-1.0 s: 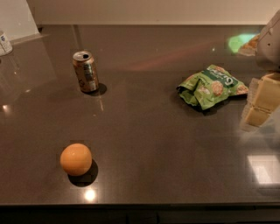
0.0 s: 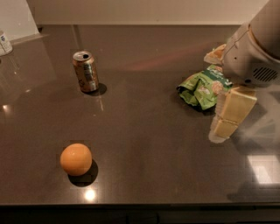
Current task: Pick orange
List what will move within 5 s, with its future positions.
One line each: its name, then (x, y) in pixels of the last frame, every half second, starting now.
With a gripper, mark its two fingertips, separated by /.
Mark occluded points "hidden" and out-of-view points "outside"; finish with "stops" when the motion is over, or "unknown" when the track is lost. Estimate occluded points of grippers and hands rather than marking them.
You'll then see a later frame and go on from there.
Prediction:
orange: (76, 160) (76, 160) (76, 160) (76, 160) (76, 160) (76, 160) (76, 160) (77, 158) (79, 153) (86, 128) (96, 99)
robot gripper: (205, 60)/(214, 140) (175, 76)/(184, 156) (148, 90)/(158, 169) (124, 102)/(134, 179) (105, 112)/(114, 188) (88, 118)/(98, 195) (73, 123)/(83, 201) (65, 135)/(72, 189) (66, 141)/(68, 171) (72, 118)/(75, 146) (81, 89)/(84, 116)

